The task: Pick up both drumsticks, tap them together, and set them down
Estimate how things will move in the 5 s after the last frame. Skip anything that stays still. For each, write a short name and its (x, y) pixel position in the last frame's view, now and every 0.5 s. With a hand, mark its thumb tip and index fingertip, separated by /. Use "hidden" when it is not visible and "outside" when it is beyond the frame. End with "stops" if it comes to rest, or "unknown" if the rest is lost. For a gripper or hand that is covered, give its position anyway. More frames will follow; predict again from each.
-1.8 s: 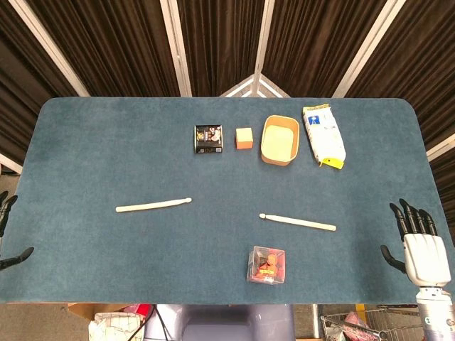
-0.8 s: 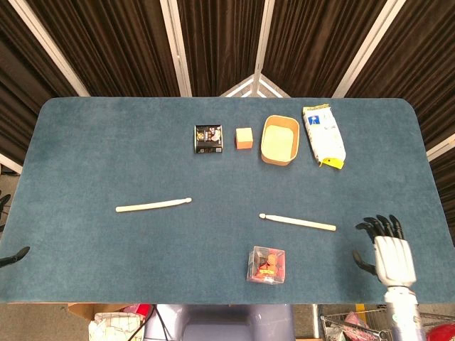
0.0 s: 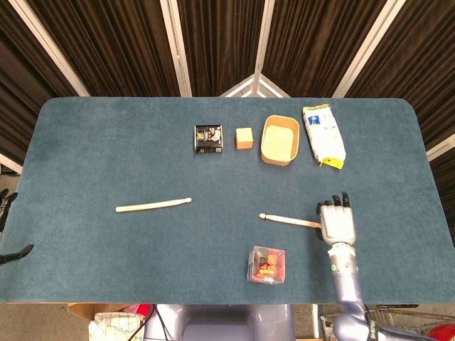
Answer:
wooden drumstick: (298, 222) (298, 222) (298, 222) (297, 223) (295, 221) (295, 220) (289, 213) (300, 181) (328, 158) (334, 145) (331, 154)
left robot hand: (33, 245)/(17, 193) (30, 243)/(12, 191) (29, 243)/(11, 191) (30, 243)/(12, 191) (30, 243)/(13, 191) (31, 242)/(13, 191) (31, 242)/(14, 191) (43, 238)/(31, 188) (71, 227)/(64, 196) (95, 212)/(90, 191) (124, 212)/(119, 196)
right robot hand: (318, 230)/(318, 213) (314, 229)/(313, 216) (313, 229)/(312, 217) (312, 229)/(311, 218) (309, 230)/(309, 219) (310, 230)/(310, 221) (304, 224)/(305, 215) (311, 195)/(318, 185) (334, 173)/(344, 165) (341, 161)/(351, 153) (338, 169)/(348, 163)

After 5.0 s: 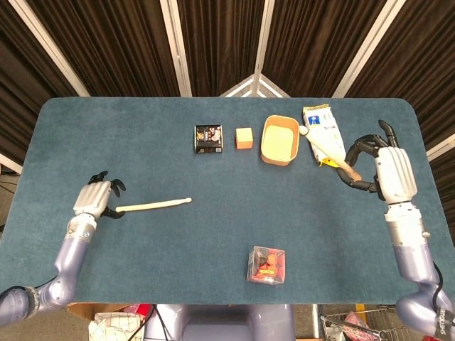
wooden drumstick: (331, 154) (333, 148) (333, 153) (335, 155) (340, 147) (340, 148) (335, 151) (325, 148) (288, 139) (269, 150) (257, 163)
wooden drumstick: (154, 205) (154, 205) (154, 206) (155, 206) (156, 207) (156, 204) (154, 199) (152, 188) (160, 197) (168, 191) (189, 189)
left robot hand: (124, 212)/(119, 196) (132, 215)/(127, 203) (135, 216)/(131, 205) (138, 216)/(136, 206) (143, 216)/(141, 207) (143, 216)/(141, 207) (141, 212)/(138, 203) (138, 202)/(135, 194) (147, 205)/(145, 196) (155, 199)/(153, 190) (175, 198)/(174, 188)
right robot hand: (338, 169)/(348, 163) (341, 163)/(350, 156) (341, 169)/(351, 161) (342, 171)/(352, 164) (347, 162)/(357, 155) (347, 162)/(357, 155) (343, 167)/(354, 160) (334, 164)/(343, 156) (298, 152)/(305, 143) (281, 161)/(287, 151) (272, 171)/(277, 161)

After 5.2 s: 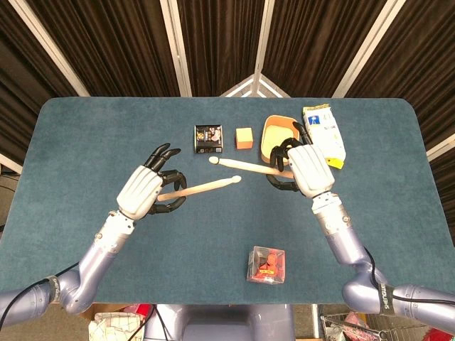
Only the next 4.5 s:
wooden drumstick: (252, 168) (245, 173) (241, 174) (260, 166) (299, 175) (297, 197) (291, 203) (292, 199) (293, 189) (294, 190)
wooden drumstick: (199, 189) (218, 189) (222, 183) (213, 191) (148, 197) (135, 209) stops
left robot hand: (185, 198)/(183, 188) (203, 198)/(201, 189) (206, 193)/(205, 183) (196, 200)/(196, 190) (131, 203)/(131, 195) (119, 212)/(122, 204) (118, 212)/(123, 202) (115, 211)/(125, 192) (102, 217)/(115, 184) (60, 236)/(58, 189)
right robot hand: (268, 175)/(273, 166) (262, 181)/(266, 170) (259, 183)/(263, 171) (276, 174)/(281, 165) (316, 181)/(320, 173) (314, 201)/(316, 194) (307, 207)/(308, 199) (310, 210)/(307, 195) (320, 211)/(315, 184) (347, 208)/(353, 168)

